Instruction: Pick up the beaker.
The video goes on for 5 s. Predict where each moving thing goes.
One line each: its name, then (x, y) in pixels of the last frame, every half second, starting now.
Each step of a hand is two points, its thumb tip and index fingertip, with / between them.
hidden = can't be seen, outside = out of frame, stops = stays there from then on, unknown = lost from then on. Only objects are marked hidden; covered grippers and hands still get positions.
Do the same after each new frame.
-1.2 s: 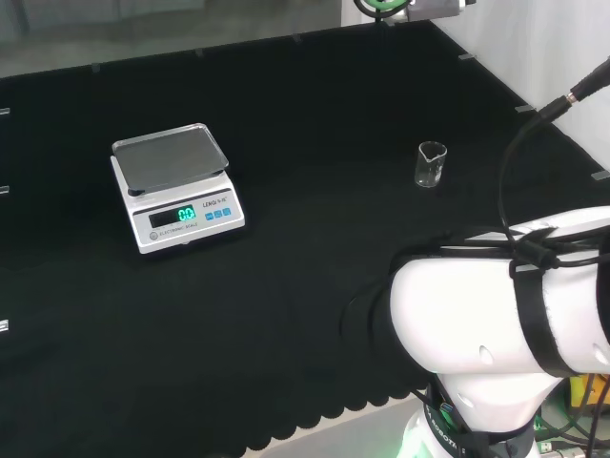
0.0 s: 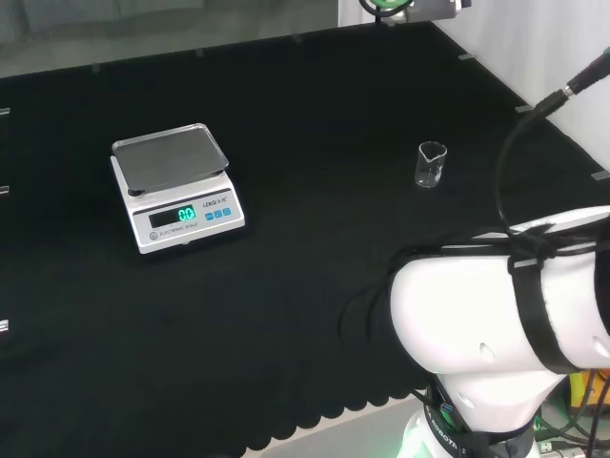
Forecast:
white five-fingered robot hand: outside (291, 7)/(384, 26) (295, 30)/(386, 52) (309, 55)/(396, 76) (330, 76)/(412, 94) (357, 91)/(434, 110) (377, 105)/(452, 125) (386, 119)/(458, 138) (390, 133)/(460, 150) (393, 146)/(461, 162) (392, 158)/(457, 172)

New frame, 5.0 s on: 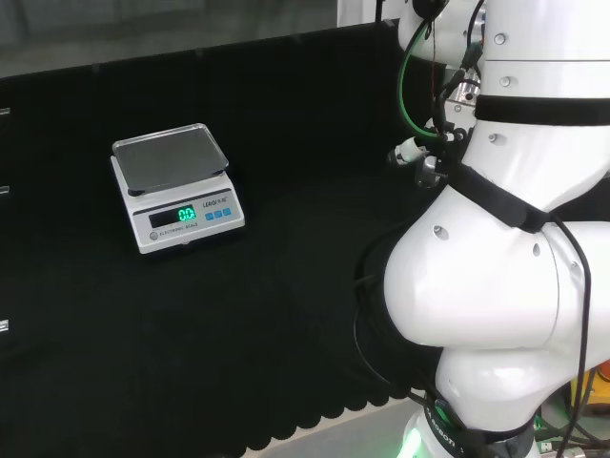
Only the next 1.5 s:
white five-fingered robot hand: (392, 158)/(457, 172) (400, 164)/(454, 172) (408, 169)/(451, 172) (415, 174)/(448, 172)

